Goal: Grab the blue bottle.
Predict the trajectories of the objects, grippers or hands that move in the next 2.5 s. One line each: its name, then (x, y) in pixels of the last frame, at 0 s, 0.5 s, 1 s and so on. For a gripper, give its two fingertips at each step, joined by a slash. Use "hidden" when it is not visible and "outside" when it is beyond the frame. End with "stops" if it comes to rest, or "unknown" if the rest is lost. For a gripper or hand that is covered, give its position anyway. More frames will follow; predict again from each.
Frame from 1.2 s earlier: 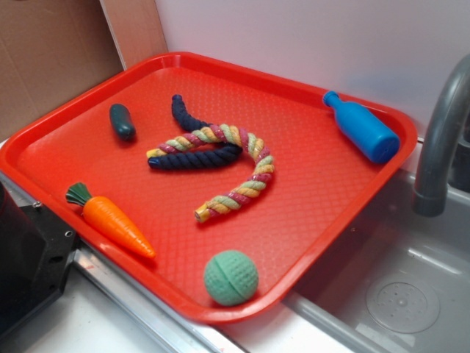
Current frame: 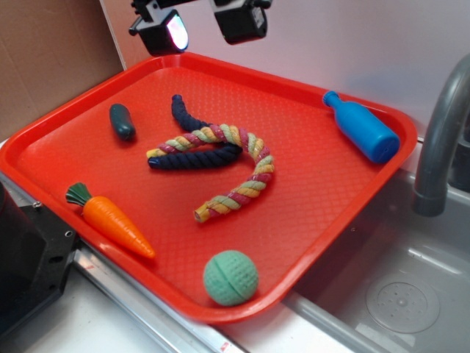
blue plastic bottle: (363, 129) (363, 129) (363, 129) (363, 129) (352, 133) (300, 124)
robot's right gripper: (186, 52)/(246, 38) (187, 53)/(247, 39) (251, 97)/(314, 97) (302, 116)/(367, 111) (327, 130)/(390, 126) (294, 141)/(345, 149)

